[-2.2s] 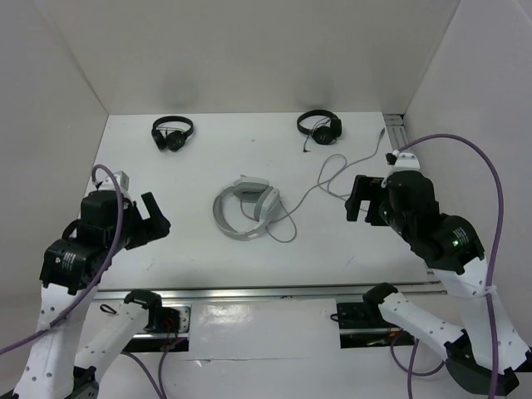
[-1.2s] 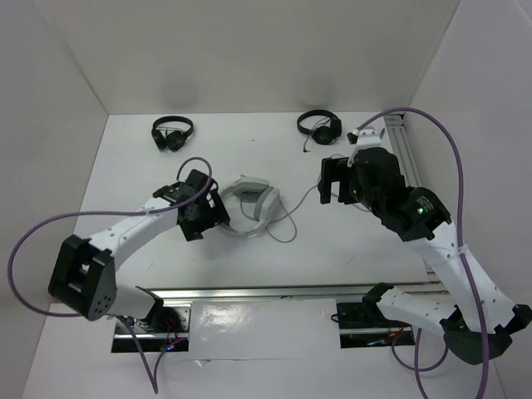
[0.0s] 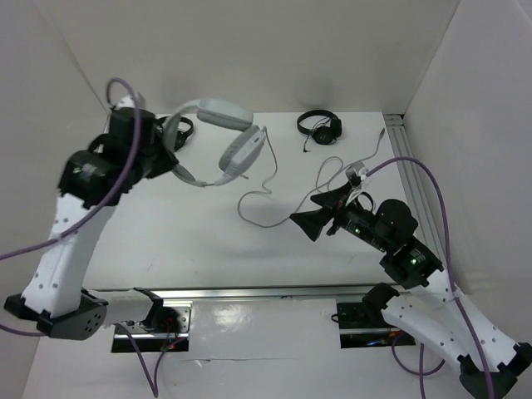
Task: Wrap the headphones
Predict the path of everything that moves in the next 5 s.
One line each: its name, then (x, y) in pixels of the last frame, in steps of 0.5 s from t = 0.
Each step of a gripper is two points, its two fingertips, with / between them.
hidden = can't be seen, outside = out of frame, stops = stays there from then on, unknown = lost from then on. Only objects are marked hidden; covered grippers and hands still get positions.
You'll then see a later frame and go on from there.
white wired headphones: (216, 141) (203, 150) (195, 156) (191, 154) (185, 150) (189, 172) (205, 187) (209, 168) (213, 154) (214, 143) (207, 130)
robot's left gripper: (175, 159)/(175, 159) (143, 166)/(143, 166) (148, 170)/(148, 170) (150, 172)/(150, 172) (137, 168)/(137, 168) (139, 181)/(139, 181) (157, 180)/(157, 180) (170, 176)/(170, 176) (201, 170)/(201, 170) (194, 163)/(194, 163) (192, 158)/(192, 158)
robot's right gripper: (290, 213)/(309, 196) (264, 205)/(276, 182) (246, 204)/(259, 184) (237, 194)/(243, 186) (251, 197)/(251, 197) (282, 195)/(282, 195) (273, 205)/(273, 205) (288, 200)/(288, 200) (301, 168)/(301, 168) (235, 193)/(235, 193) (213, 207)/(215, 204)

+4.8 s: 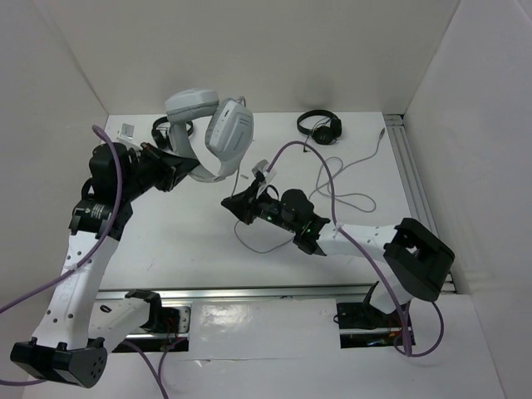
white wired headphones: (211, 134) (202, 127) (191, 130) (182, 137) (189, 158) (222, 186) (235, 201) (234, 198) (221, 167) (223, 163) (230, 156)
robot's left gripper: (197, 161)/(197, 161) (186, 156)/(186, 156) (171, 162)/(171, 162) (162, 167)/(162, 166) (157, 181)/(157, 181) (190, 195)/(190, 195) (196, 200)/(196, 200) (194, 200)/(194, 200) (178, 174)/(178, 174) (183, 171)/(183, 171) (189, 171)/(189, 171)
robot's right gripper: (221, 202)/(222, 200) (208, 215)/(210, 211) (194, 236)/(194, 236) (181, 234)/(181, 234) (181, 226)/(181, 226) (193, 218)/(194, 217) (215, 177)/(215, 175) (244, 196)/(254, 176) (271, 194)/(285, 181) (246, 198)/(259, 185) (241, 192)/(241, 192)

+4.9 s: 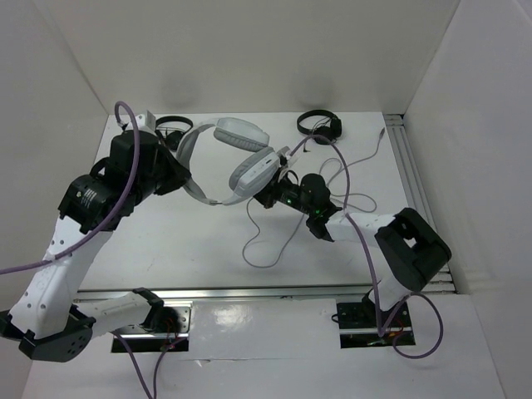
white wired headphones: (229, 160) (232, 144) (226, 139) (217, 135) (209, 143) (214, 164) (223, 182) (229, 191) (232, 201) (244, 209) (247, 216)
robot's left gripper: (188, 172)/(188, 172) (198, 164)/(198, 164) (196, 165)/(197, 165) (193, 165)/(193, 165) (180, 172)/(180, 172) (176, 185)/(176, 185) (190, 196)/(190, 196) (188, 204)/(188, 204) (193, 206)/(193, 206) (210, 203)/(210, 203) (212, 212)/(212, 212)
robot's right gripper: (244, 187)/(244, 187) (233, 201)/(236, 198) (239, 205)/(239, 205) (211, 216)/(211, 216) (197, 236)/(197, 236) (199, 236)/(199, 236) (205, 226)/(204, 223) (204, 210)/(203, 205) (215, 167)/(215, 166) (239, 168)/(239, 168) (261, 156)/(261, 156)

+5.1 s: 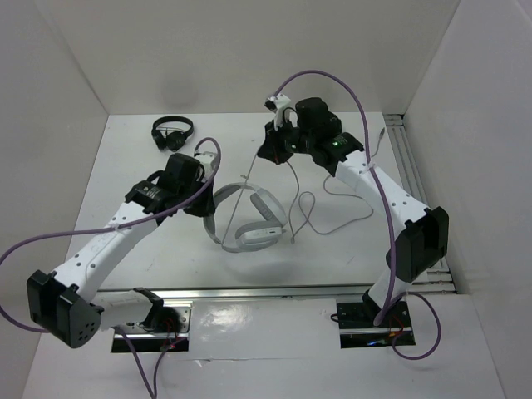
white wired headphones: (247, 218) (246, 215) (231, 204) (234, 202) (241, 200) (246, 183) (239, 135) (237, 198) (237, 233) (230, 181) (218, 154)
robot's left gripper: (214, 210)/(214, 210) (213, 202)/(213, 202) (192, 190)/(192, 190) (196, 192)/(196, 192) (202, 191)/(202, 191) (207, 179)/(207, 179) (197, 141)/(198, 141) (206, 212)/(206, 212) (202, 226)/(202, 226) (188, 182)/(188, 182) (174, 160)/(174, 160)
robot's right gripper: (259, 153)/(259, 153) (253, 164)/(253, 164) (247, 168)/(247, 168) (249, 163)/(249, 163) (245, 163)/(245, 163) (218, 200)/(220, 197) (218, 228)/(218, 228) (270, 142)/(270, 142) (296, 135)/(296, 135) (250, 201)/(250, 201) (215, 232)/(215, 232)

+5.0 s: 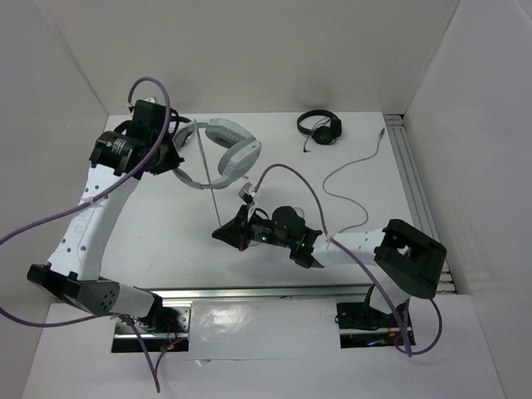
white wired headphones: (218, 153) (218, 182) (205, 181) (214, 196) (234, 212) (241, 198) (247, 197) (241, 201) (223, 197) (221, 165) (211, 143)
robot's left gripper: (174, 162)/(174, 162) (176, 187)/(176, 187) (160, 182)/(160, 182) (169, 193)/(169, 193) (194, 205)/(194, 205) (197, 194)/(197, 194) (207, 187)/(207, 187) (203, 185)/(203, 185) (181, 183)/(181, 183) (169, 152)/(169, 152) (158, 132)/(158, 132)
robot's right gripper: (212, 234)/(212, 234) (201, 250)/(201, 249) (198, 274)/(197, 273) (218, 219)/(218, 219) (248, 171)/(248, 171) (257, 141)/(257, 141) (261, 141)/(261, 141) (253, 150)/(253, 150) (218, 193)/(219, 191) (208, 223)/(209, 222) (214, 266)/(214, 266)

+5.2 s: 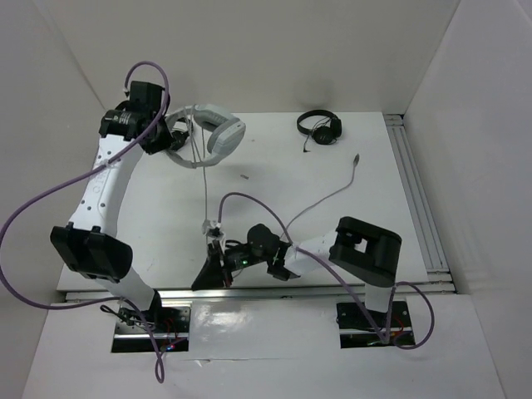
white wired headphones: (207, 135) (204, 177) (226, 212) (233, 212) (235, 190) (232, 152) (222, 115) (206, 154) (218, 192) (240, 202) (245, 200)
robot's left gripper: (166, 146)/(166, 146) (168, 182)/(168, 182) (190, 208)/(190, 208) (195, 200)/(195, 200) (191, 176)/(191, 176) (183, 146)/(183, 146) (175, 121)/(175, 121) (167, 179)/(167, 179) (183, 206)/(183, 206) (204, 194)/(204, 194) (203, 198)/(204, 198)
robot's right gripper: (191, 288)/(191, 288) (185, 265)/(185, 265) (239, 152)/(239, 152) (274, 130)/(274, 130) (235, 173)/(235, 173) (202, 219)/(202, 219) (216, 249)/(216, 249) (189, 270)/(189, 270) (232, 202)/(232, 202) (269, 142)/(269, 142) (256, 151)/(258, 149)

